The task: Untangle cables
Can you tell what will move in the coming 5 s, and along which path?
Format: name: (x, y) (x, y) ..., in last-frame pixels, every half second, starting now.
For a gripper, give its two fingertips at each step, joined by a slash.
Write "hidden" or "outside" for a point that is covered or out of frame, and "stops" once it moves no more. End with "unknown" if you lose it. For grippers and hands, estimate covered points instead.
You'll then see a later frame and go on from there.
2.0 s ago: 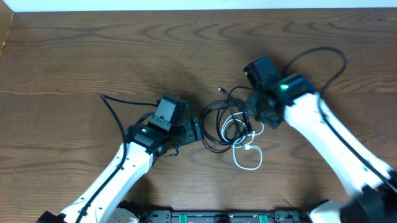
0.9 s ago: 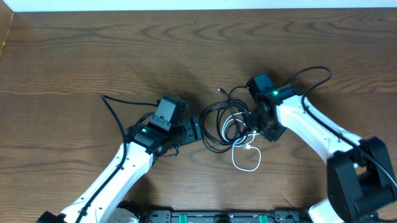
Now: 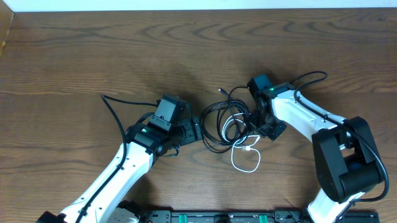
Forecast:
black cable: (226, 123) (223, 121) (219, 117) (222, 108) (222, 108) (222, 108) (222, 108) (232, 106) (243, 103) (253, 110) (259, 117)
white cable: (242, 139) (235, 135) (231, 131) (238, 116) (237, 116) (236, 116) (235, 116) (247, 114) (261, 112) (269, 111) (271, 110)
robot's left gripper: (179, 136)/(202, 129) (179, 136)/(202, 129) (179, 136)/(202, 129) (179, 136)/(202, 129) (180, 135)/(202, 128) (180, 135)/(202, 128) (180, 135)/(202, 128) (180, 135)/(202, 128) (180, 135)/(202, 128) (196, 125)/(217, 120) (224, 115)/(240, 119)
robot's right gripper: (262, 134)/(262, 134) (257, 118)/(257, 118) (230, 103)/(230, 103) (259, 71)/(259, 71) (273, 84)/(289, 92) (237, 102)/(251, 110) (235, 94)/(246, 102) (235, 86)/(235, 86) (257, 68)/(257, 68) (265, 58)/(265, 58) (257, 65)/(257, 65)

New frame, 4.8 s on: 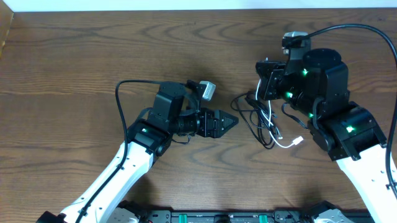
black cable: (259, 118) (260, 116) (261, 118) (256, 123) (242, 121) (238, 110) (237, 103) (234, 100) (230, 97) (225, 97) (210, 89)
white cable: (271, 111) (271, 108) (270, 111) (264, 114) (237, 121) (226, 117) (225, 113) (218, 115) (210, 117) stops
robot's left gripper: (222, 116)/(238, 120) (226, 121)/(244, 115) (249, 114)/(261, 99) (257, 123)/(267, 112) (226, 119)/(234, 113) (230, 106)/(232, 105) (241, 92)/(243, 92) (222, 90)/(224, 91) (219, 92)/(221, 93) (213, 93)/(216, 94) (194, 90)/(196, 89)
robot's right gripper: (258, 65)/(258, 65) (257, 65)/(257, 65) (262, 70)/(262, 70) (256, 74)/(256, 74) (328, 61)/(328, 61) (270, 95)/(283, 96) (251, 99)/(261, 101) (254, 95)/(265, 98) (244, 97)/(255, 101) (235, 99)/(242, 103) (230, 107)/(240, 113)

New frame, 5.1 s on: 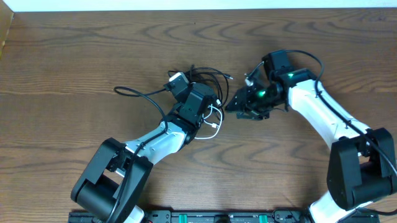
black cable: (207, 87) (207, 87) (210, 91) (212, 93) (214, 95) (223, 98) (234, 108) (239, 115) (238, 118) (235, 120) (232, 121)
white cable: (210, 120) (211, 120) (216, 120) (215, 120) (221, 115) (229, 112) (237, 123) (238, 130) (234, 130) (229, 128) (225, 126)
robot's left gripper: (193, 90)/(195, 88) (195, 90)/(196, 89) (203, 94)/(205, 92) (205, 94)/(206, 93) (204, 97)/(206, 95) (204, 99)/(206, 98) (233, 107)/(235, 107) (236, 110)/(238, 110) (223, 111)/(233, 113) (215, 108)/(234, 111) (201, 97)/(220, 98)
robot's right gripper: (225, 110)/(235, 115) (215, 110)/(225, 113) (218, 103)/(224, 104) (217, 109)/(220, 110) (232, 104)/(232, 104) (303, 81)/(304, 81) (251, 108)/(261, 105) (241, 112)/(242, 111) (267, 95)/(267, 95) (262, 105)/(268, 104) (232, 107)/(239, 107)

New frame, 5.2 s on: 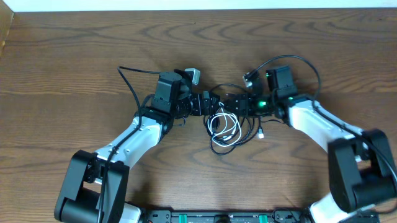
black cable: (232, 121) (231, 118) (230, 114) (259, 99) (262, 117) (274, 122) (285, 125) stops
white cable: (225, 126) (224, 122) (223, 112) (245, 98) (255, 114) (265, 120) (269, 119) (272, 121) stops
robot's left gripper: (200, 97)/(219, 98) (183, 99)/(202, 96) (171, 107)/(190, 101) (174, 108)/(191, 102) (188, 110)/(202, 106) (199, 115)/(215, 113) (191, 113)/(209, 110) (178, 113)/(198, 110) (176, 115)/(197, 112) stops
robot's right gripper: (225, 107)/(232, 108) (215, 103)/(215, 103) (223, 83)/(223, 83) (258, 73)/(258, 73) (266, 104)/(266, 104) (276, 123)/(277, 123) (281, 111)/(299, 116) (263, 95)/(283, 98) (243, 114)/(254, 116) (251, 116)/(265, 118) (249, 118)/(262, 119)

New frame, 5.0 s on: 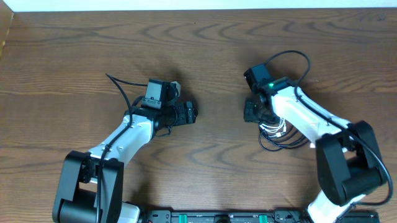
black cable: (286, 125) (278, 126) (266, 127) (261, 128) (254, 128) (238, 124) (224, 113) (231, 127) (233, 128) (235, 128) (240, 126)
white cable: (272, 123) (263, 122) (252, 122) (246, 122) (241, 123) (230, 120) (227, 107) (233, 124) (235, 124) (232, 126) (236, 123)
robot's right gripper: (249, 118)/(262, 120) (245, 121)/(258, 122) (222, 121)/(232, 121) (223, 120)/(234, 120) (219, 126)/(223, 126) (212, 114)/(212, 114) (236, 105)/(237, 105) (265, 121)/(267, 121) (261, 112)/(278, 117) (248, 133)/(251, 134) (261, 124)/(263, 125)

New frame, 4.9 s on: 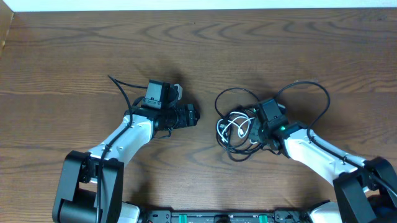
black cable: (240, 129) (239, 114) (234, 115) stops
white cable: (236, 126) (236, 113) (231, 114) (230, 116) (230, 116) (230, 116) (230, 116) hidden hidden (228, 120) (220, 126)
robot's left gripper: (179, 119)/(199, 116) (179, 119)/(199, 116) (179, 119)/(199, 116) (179, 120)/(199, 116) (161, 127)/(181, 120) (154, 131)/(173, 121) stops
robot's right gripper: (257, 131)/(260, 132) (248, 101)/(251, 102) (255, 99)/(275, 100) (229, 124)/(243, 115) (208, 144)/(218, 134) (205, 143)/(214, 133) (212, 134)/(220, 125) (208, 131)/(218, 122) (212, 136)/(217, 132) (207, 144)/(211, 140) (203, 148)/(203, 148)

